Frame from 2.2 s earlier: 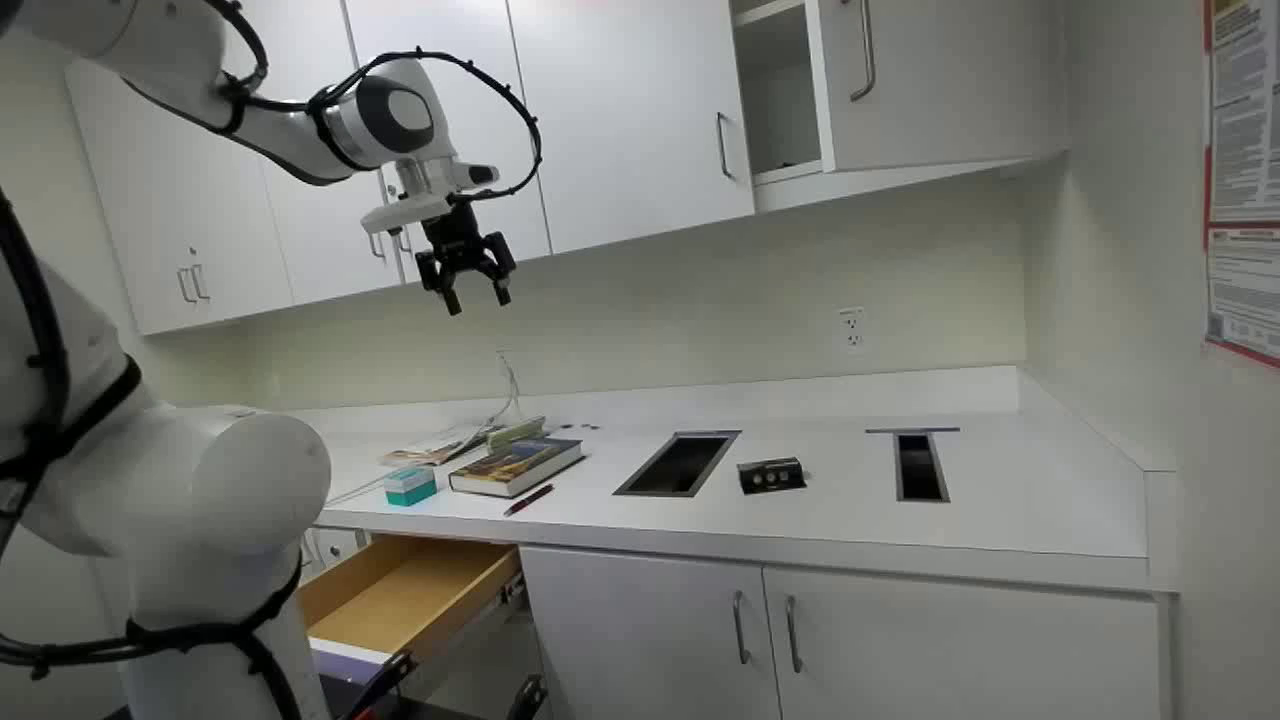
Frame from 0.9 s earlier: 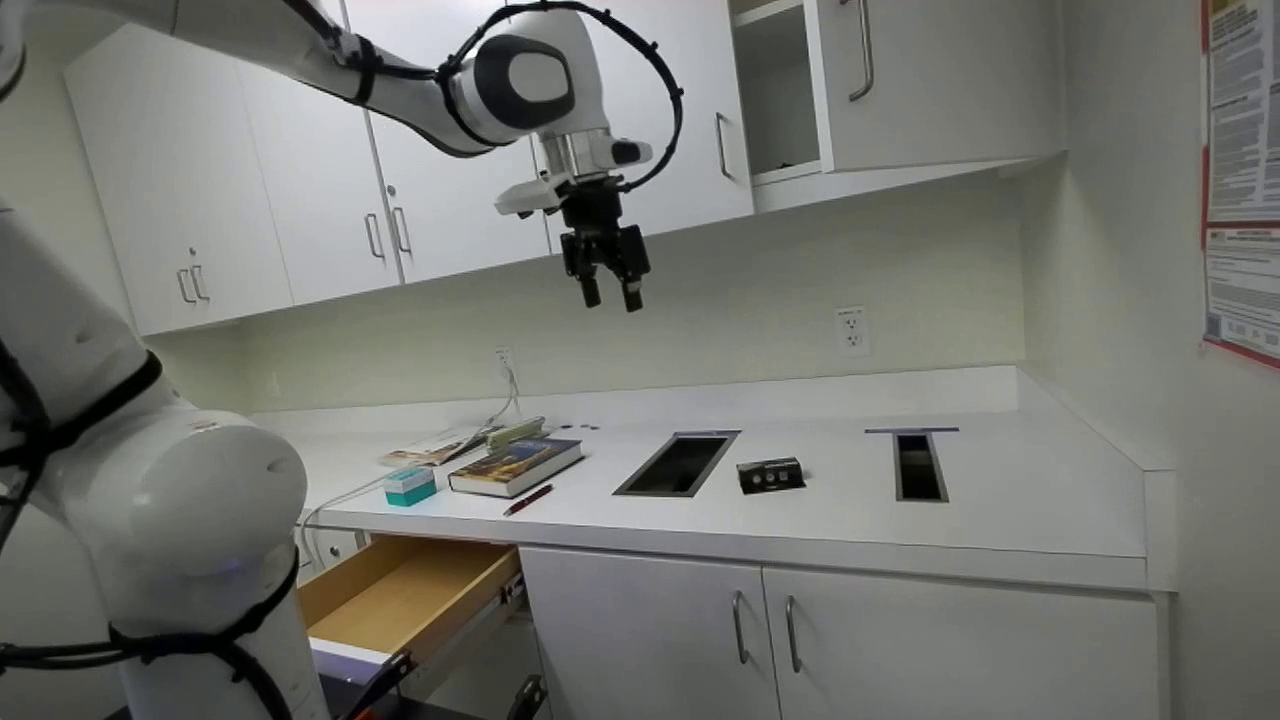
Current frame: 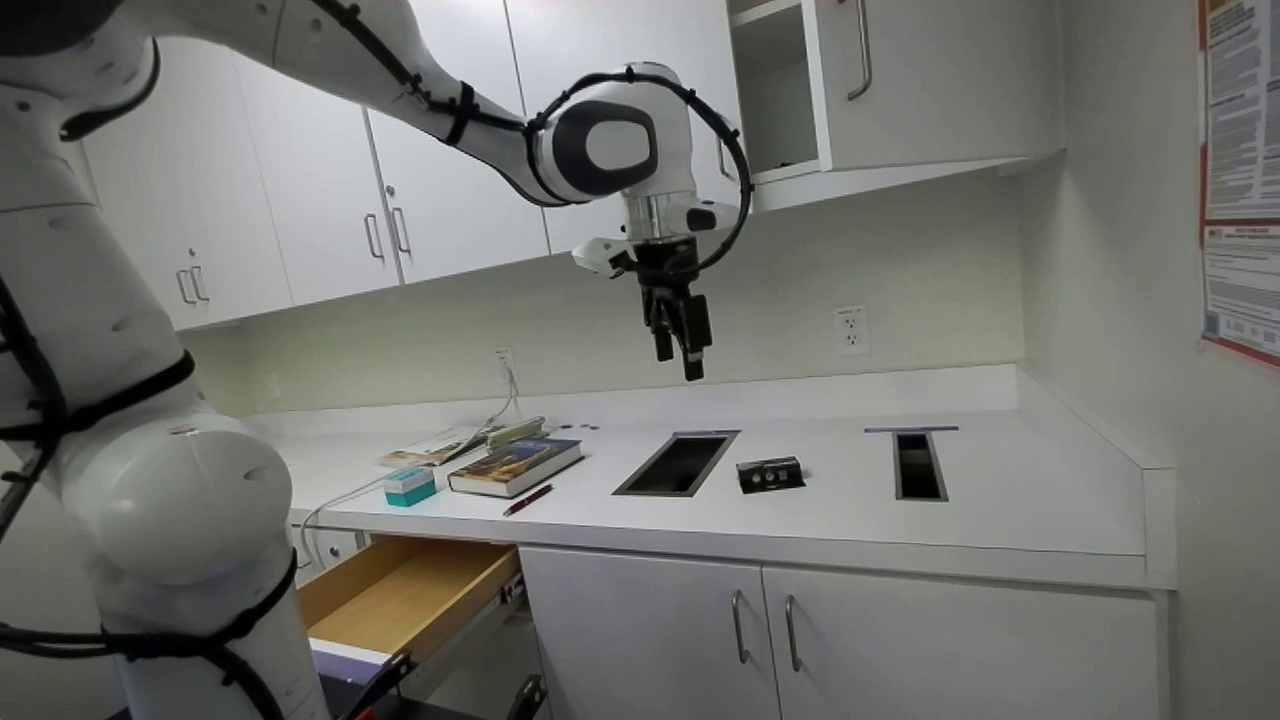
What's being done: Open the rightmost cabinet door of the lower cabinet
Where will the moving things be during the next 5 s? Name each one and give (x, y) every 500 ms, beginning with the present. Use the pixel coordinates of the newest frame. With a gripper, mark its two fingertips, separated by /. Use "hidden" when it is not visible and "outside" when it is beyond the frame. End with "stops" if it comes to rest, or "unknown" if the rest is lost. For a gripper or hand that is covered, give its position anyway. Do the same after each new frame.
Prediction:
gripper: (696, 377)/(667, 360) (739, 409)/(727, 376) (767, 488)/(783, 437) (777, 539)/(818, 491) (777, 547)/(820, 501) (774, 587)/(829, 549) (752, 641)/(821, 622) (732, 656)/(798, 645) (731, 650)/(795, 637) (745, 628)/(806, 617) (756, 627)/(816, 619)

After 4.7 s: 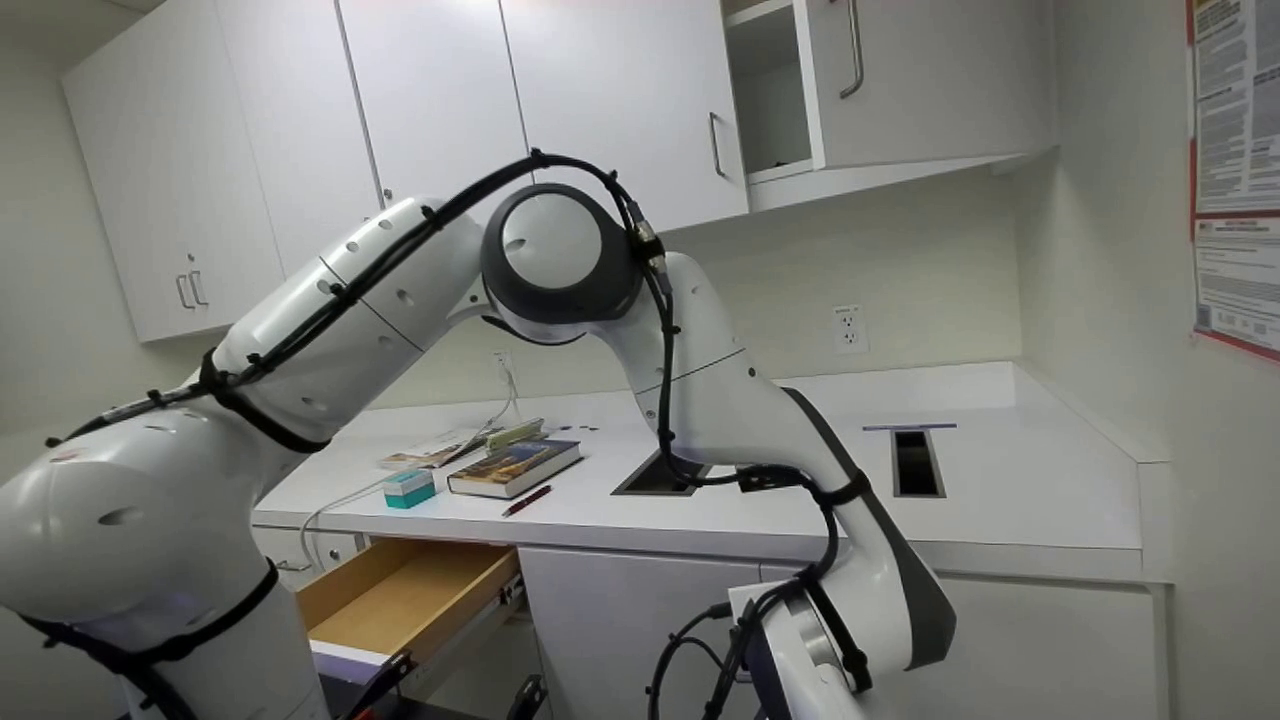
white cabinet door with metal handle: (964, 650) (964, 650) (964, 651) (964, 652) (966, 656) (990, 670) (1082, 676) (1123, 669) hidden hidden hidden
gripper: (750, 627)/(811, 617) (764, 625)/(813, 618) (780, 624)/(794, 622) (784, 626)/(790, 625) (786, 655)/(793, 654) outside outside outside outside outside outside

